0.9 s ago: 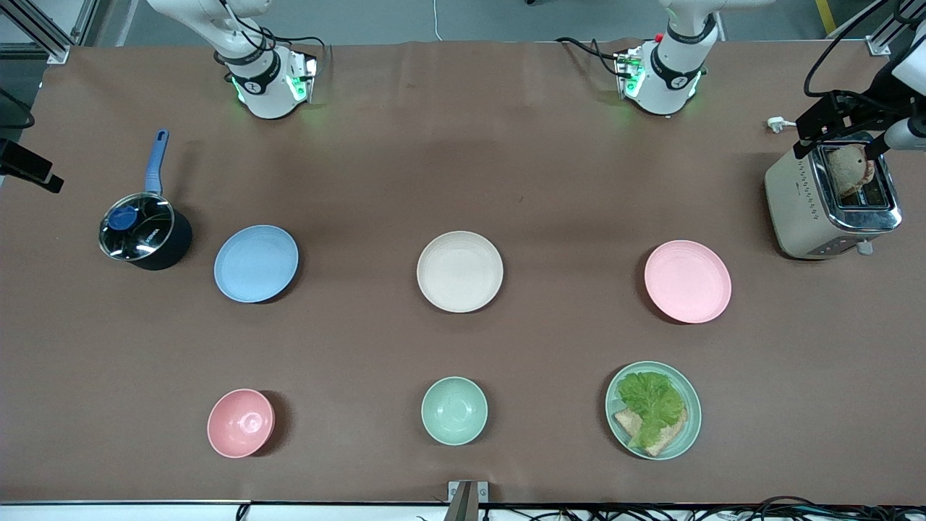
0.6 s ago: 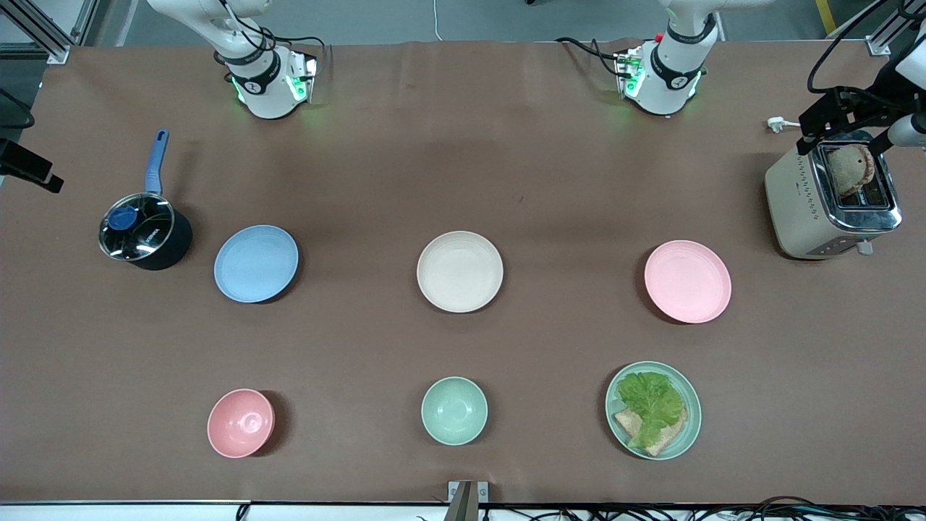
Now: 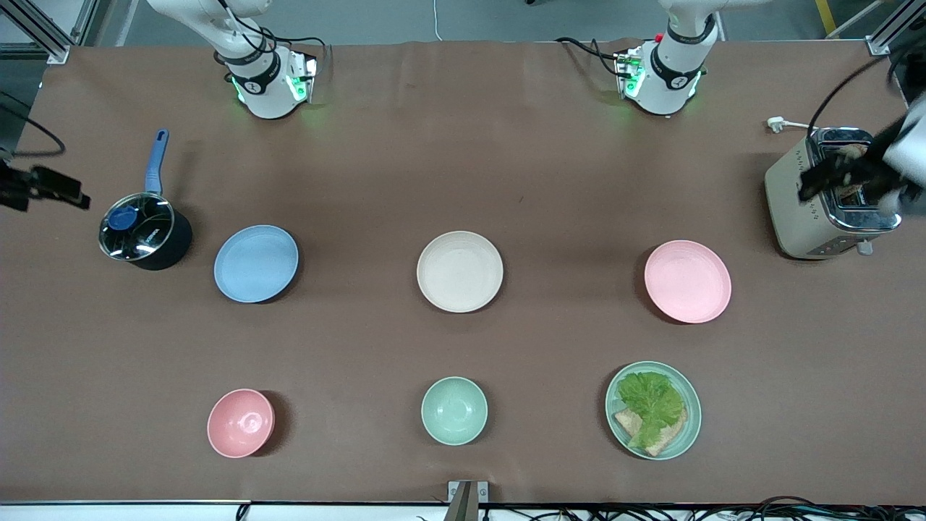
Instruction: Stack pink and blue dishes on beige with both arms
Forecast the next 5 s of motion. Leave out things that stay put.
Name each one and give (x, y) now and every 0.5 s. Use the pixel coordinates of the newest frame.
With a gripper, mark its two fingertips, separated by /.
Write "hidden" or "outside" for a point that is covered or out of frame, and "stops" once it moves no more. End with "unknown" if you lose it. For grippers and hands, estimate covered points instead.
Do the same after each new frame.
pink plate: (687, 281) (687, 281) (687, 281) (688, 282) (689, 283) (638, 279) (566, 274) (497, 267) (463, 265) stops
blue plate: (256, 263) (256, 263) (256, 263) (256, 263) (256, 263) (250, 262) (241, 260) (252, 262) (323, 272) (378, 269) (415, 267)
robot's left gripper: (803, 200)/(862, 199) (762, 269)/(806, 275) (733, 284)/(761, 295) (722, 292)/(736, 299) (726, 297)/(727, 298) (705, 303)/(707, 303) (611, 289)/(613, 289) (540, 268)/(542, 268) (506, 266)/(508, 266) (504, 269)/(505, 269) (500, 272)/(518, 274)
robot's right gripper: (31, 206)/(87, 204) (125, 266)/(166, 262) (193, 278)/(222, 266) (204, 281)/(231, 269) (219, 276)/(235, 269) (231, 271)/(233, 270) (205, 261)/(206, 261) (205, 262)/(207, 262) (278, 271)/(280, 271) (344, 264)/(346, 264) (375, 267)/(377, 267)

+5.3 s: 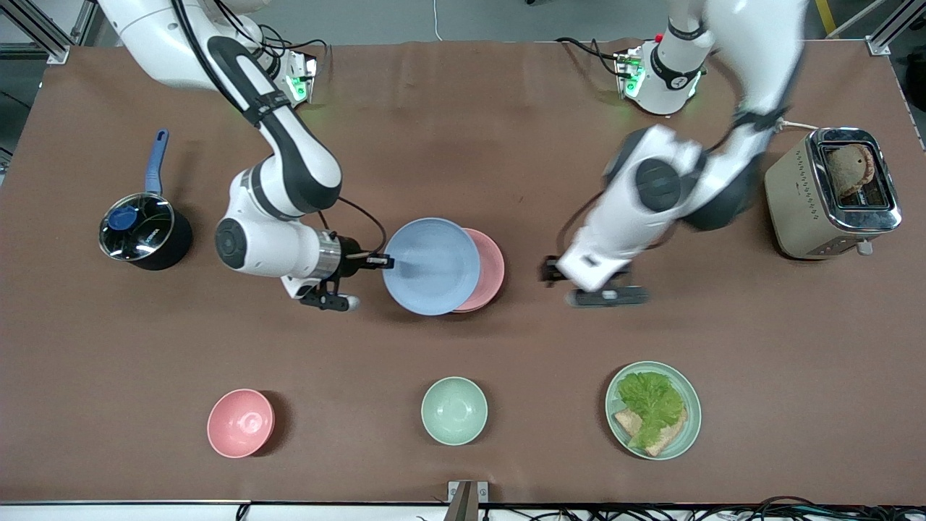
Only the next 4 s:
blue plate: (431, 266) (452, 261) (459, 265) stops
robot's left gripper: (548, 283)/(586, 282) (743, 241)/(805, 242) (804, 180)/(876, 184) (790, 157)/(858, 162) (793, 153)/(861, 158) (794, 145)/(863, 150) (796, 146)/(865, 150) (790, 155)/(856, 159) (791, 150)/(857, 154)
robot's right gripper: (389, 263)/(391, 263) (412, 256)/(414, 256) (418, 259)/(420, 259) (415, 259)/(423, 260) (379, 260)/(411, 263) (220, 249)/(264, 257) (72, 205)/(126, 218) (7, 176)/(67, 189) (14, 192)/(74, 201)

